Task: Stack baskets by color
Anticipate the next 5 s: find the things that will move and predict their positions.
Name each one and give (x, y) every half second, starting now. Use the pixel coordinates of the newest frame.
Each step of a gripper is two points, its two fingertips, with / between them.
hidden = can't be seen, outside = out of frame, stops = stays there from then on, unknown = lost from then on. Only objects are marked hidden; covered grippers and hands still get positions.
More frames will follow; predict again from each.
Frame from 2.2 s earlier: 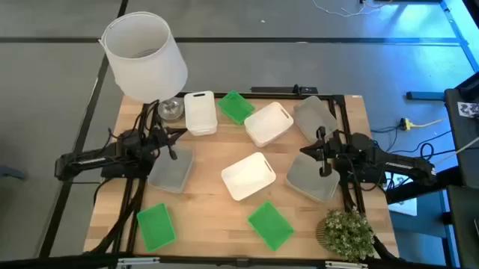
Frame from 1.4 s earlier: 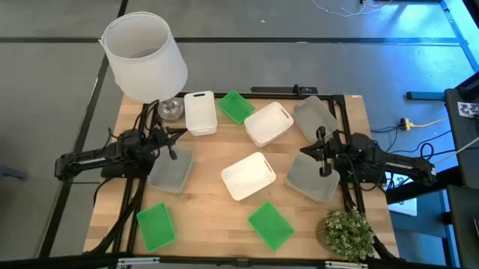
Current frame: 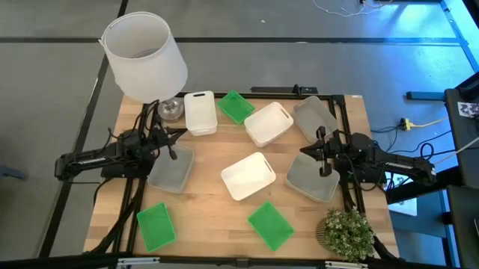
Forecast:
robot's left gripper: (187, 129)/(187, 129) (187, 129)/(187, 129) (187, 129)/(187, 129) (187, 130)/(187, 130) (186, 132)/(186, 132) (187, 137)/(187, 137) (187, 147)/(187, 147) (194, 140)/(195, 143) (208, 138)/(209, 142) (220, 158)/(218, 163) (231, 162)/(232, 167)

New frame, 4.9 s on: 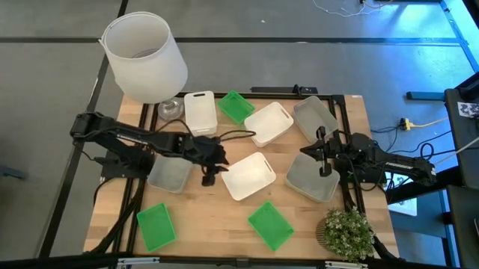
white plastic basket: (249, 176) (249, 176) (249, 176) (245, 176) (241, 178) (237, 159) (230, 142) (219, 127) (211, 114) (206, 107) (207, 110)
robot's left gripper: (230, 164)/(229, 169) (232, 163)/(233, 168) (232, 163)/(232, 167) (232, 166)/(233, 170) (232, 165)/(232, 165) (225, 153)/(225, 153) (210, 139)/(210, 139) (200, 129)/(200, 129) (191, 109)/(191, 109) (188, 106)/(188, 106) (191, 111)/(191, 111)

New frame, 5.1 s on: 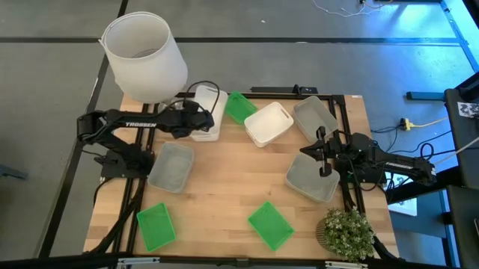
white plastic basket: (208, 111) (213, 117) (211, 120) (211, 122) (211, 125) stops
white plastic basket: (204, 118) (209, 124) (209, 125) stops
robot's left gripper: (193, 113)/(193, 113) (197, 118)/(197, 118) (195, 120)/(195, 120) (195, 123)/(197, 124) (198, 119)/(201, 120) (210, 125)/(212, 128) (210, 162)/(212, 165) (201, 188)/(202, 192) (200, 187)/(200, 190) (197, 180)/(198, 184) (196, 180)/(197, 183)
robot's right gripper: (300, 150)/(300, 150) (300, 150)/(300, 150) (300, 150)/(300, 150) (300, 150)/(300, 150) (300, 150)/(300, 150) (300, 150)/(300, 150) (300, 150)/(300, 150) (301, 149)/(301, 149) (303, 144)/(303, 144) (291, 143)/(291, 143) (277, 143)/(279, 139)

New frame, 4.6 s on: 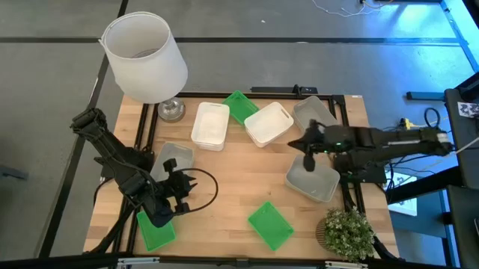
white plastic basket: (210, 126) (210, 126) (210, 126) (210, 126) (210, 126) (210, 126) (210, 126) (210, 126) (213, 127) (225, 129) (226, 129)
white plastic basket: (210, 128) (210, 128) (210, 128) (210, 128) (210, 128) (210, 128) (210, 128) (210, 128) (213, 129) (225, 130) (226, 130)
white plastic basket: (269, 124) (269, 124) (269, 124) (269, 123) (268, 120) (261, 116) (237, 110) (218, 112) (218, 118) (227, 120) (228, 124)
robot's right gripper: (287, 144)/(287, 144) (272, 144)/(276, 139) (261, 145)/(266, 138) (255, 145)/(259, 138) (256, 142)/(256, 141) (261, 142)/(261, 142) (234, 140)/(234, 140) (220, 141)/(220, 141) (224, 142)/(224, 142) (229, 146)/(229, 146) (234, 148)/(234, 148)

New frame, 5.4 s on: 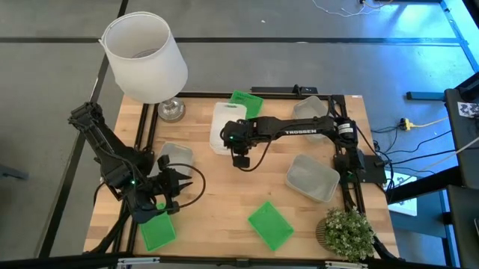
robot's right gripper: (234, 150)/(234, 146) (231, 155)/(231, 150) (243, 199)/(240, 193) (269, 193)/(270, 187) (276, 193)/(279, 188) (283, 182)/(286, 177) (283, 181)/(287, 177) (285, 178)/(288, 174) (286, 178)/(290, 175) (292, 181)/(296, 178) (289, 179)/(289, 179)

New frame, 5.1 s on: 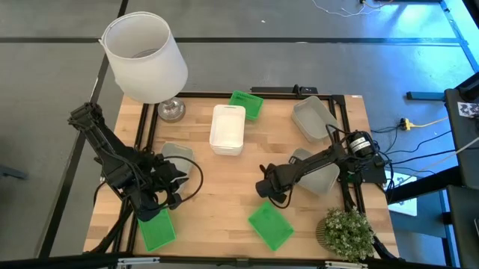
gray plastic basket: (313, 172) (293, 170) (277, 171) (273, 171) (272, 171) (272, 171) (272, 170) (261, 174) (240, 178) (218, 179) (205, 176)
gray plastic basket: (171, 168) (171, 168) (171, 168) (171, 168) (171, 168) (180, 169) (190, 171) stops
robot's left gripper: (188, 176)/(189, 179) (187, 178)/(188, 181) (185, 170)/(187, 172) (180, 166)/(183, 168) (181, 162)/(183, 163) (189, 164)/(191, 165) (209, 173)/(211, 175) (209, 176)/(210, 178) (196, 191)/(198, 194) (184, 196)/(185, 199) (177, 203)/(178, 207)
robot's right gripper: (288, 178)/(288, 178) (272, 184)/(272, 184) (260, 193)/(260, 193) (258, 192)/(258, 192) (258, 192)/(258, 192) (258, 192)/(258, 192) (258, 192)/(258, 192) (250, 199)/(250, 199) (236, 200)/(236, 200) (217, 205)/(217, 205) (202, 197)/(202, 197)

